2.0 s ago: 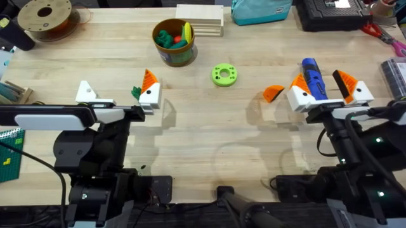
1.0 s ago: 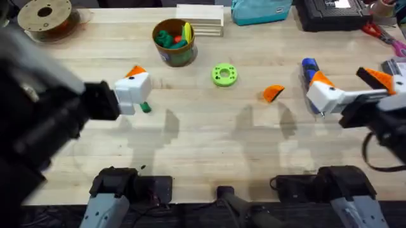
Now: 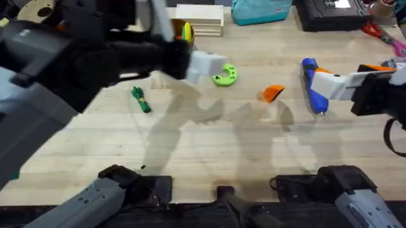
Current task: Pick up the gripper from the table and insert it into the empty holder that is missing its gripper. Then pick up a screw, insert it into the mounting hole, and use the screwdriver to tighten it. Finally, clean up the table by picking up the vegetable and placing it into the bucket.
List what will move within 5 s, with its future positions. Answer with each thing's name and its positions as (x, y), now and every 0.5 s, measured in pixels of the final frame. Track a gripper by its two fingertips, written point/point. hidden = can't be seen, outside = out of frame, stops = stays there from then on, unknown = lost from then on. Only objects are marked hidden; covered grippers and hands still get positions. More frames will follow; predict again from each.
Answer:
robot's left gripper: (187, 47)/(218, 57) (209, 31)/(240, 54) (195, 79)/(221, 111) (201, 96)/(224, 128) stops
robot's right gripper: (317, 72)/(356, 70) (317, 72)/(356, 70) (317, 72)/(356, 70) (317, 72)/(356, 70) (317, 72)/(356, 70) (317, 72)/(356, 70) (315, 67)/(354, 65) (275, 95)/(301, 87) (268, 91)/(288, 84) (272, 94)/(284, 90) (272, 93)/(280, 89)

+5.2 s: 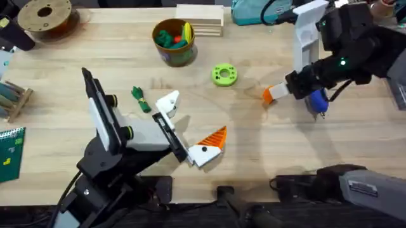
orange gripper finger: (273, 93) (273, 94) (255, 92) (238, 90) (223, 92) (210, 97) (197, 103) (193, 102) (186, 102) (181, 101) (179, 100)
robot's left gripper: (202, 98)/(225, 127) (202, 98)/(225, 127) (202, 99)/(225, 127) (202, 99)/(225, 127) (202, 98)/(225, 127) (202, 99)/(225, 126) (202, 99)/(225, 126) (202, 99)/(225, 126) (198, 97)/(222, 121) (199, 98)/(223, 121) (195, 95)/(220, 117)
robot's right gripper: (271, 92)/(279, 88) (270, 93)/(277, 89) (274, 90)/(274, 90) (279, 76)/(279, 76) (216, 91)/(216, 91) (210, 97)/(210, 97) (205, 100)/(205, 100) (203, 97)/(203, 97) (192, 96)/(192, 96) (185, 98)/(185, 98) (179, 96)/(179, 96)

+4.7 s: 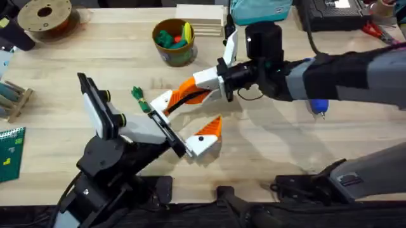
robot's left gripper: (196, 96)/(221, 118) (195, 95)/(220, 117) (195, 95)/(220, 117) (197, 96)/(221, 119) (201, 99)/(224, 125) stops
robot's right gripper: (180, 96)/(180, 96) (179, 96)/(179, 96) (178, 95)/(178, 95) (176, 95)/(178, 98) (177, 94)/(180, 100) (176, 85)/(185, 101) (200, 34)/(206, 53) (201, 62)/(222, 62) (211, 74)/(225, 67) (211, 78)/(219, 73) (212, 77)/(218, 73)

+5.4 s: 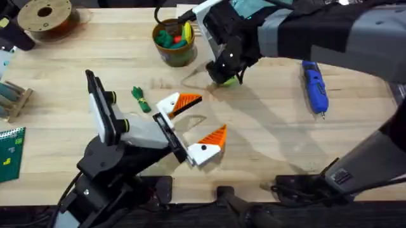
robot's right gripper: (213, 78)/(217, 76) (215, 76)/(215, 76) (221, 62)/(221, 62) (230, 70)/(230, 70) (192, 80)/(192, 80) (174, 91)/(174, 91) (172, 94)/(172, 94) (171, 97)/(171, 97) (170, 97)/(170, 97) (168, 96)/(168, 96) (169, 80)/(169, 80)

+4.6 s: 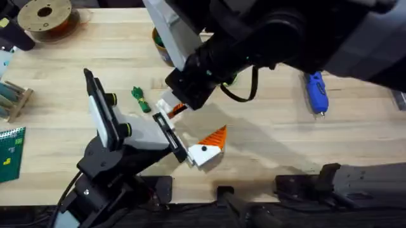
orange gripper finger: (185, 103) (185, 103) (185, 103) (185, 103) (185, 103) (185, 103) (185, 103) (185, 103) (185, 103) (190, 107) (197, 117)
small black screw: hidden (173, 101) (173, 101) hidden hidden hidden hidden hidden (173, 102) (177, 107) (183, 117)
robot's left gripper: (202, 99)/(225, 127) (202, 99)/(225, 127) (202, 99)/(225, 127) (202, 99)/(225, 127) (202, 99)/(225, 127) (202, 100)/(225, 127) (202, 100)/(225, 127) (202, 99)/(225, 127) (202, 99)/(225, 127) (210, 106)/(217, 116) (213, 112)/(213, 112)
robot's right gripper: (168, 95)/(168, 95) (167, 76)/(167, 76) (170, 87)/(170, 87) (169, 95)/(169, 95) (170, 95)/(170, 95) (170, 100)/(170, 100) (163, 108)/(187, 84) (188, 91)/(214, 69) (244, 127)/(264, 101) (270, 160)/(283, 122) (263, 152)/(278, 115)

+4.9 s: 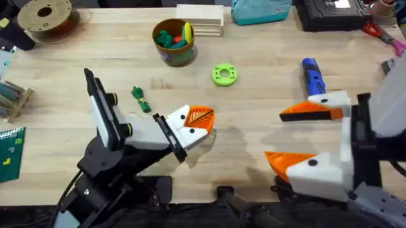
blue electric screwdriver: (315, 87) (315, 87) (315, 87) (315, 87) (315, 87) (319, 82) (330, 70) (302, 56) (250, 42) (222, 44) (200, 49)
robot's right gripper: (265, 157)/(280, 119) (276, 96)/(308, 79) (306, 67)/(338, 59) (300, 79)/(325, 69) (298, 75)/(323, 70) (309, 76)/(309, 76) (323, 60)/(323, 60) (316, 49)/(316, 49) (248, 16)/(248, 16) (199, 7)/(199, 6) (165, 29)/(165, 29)

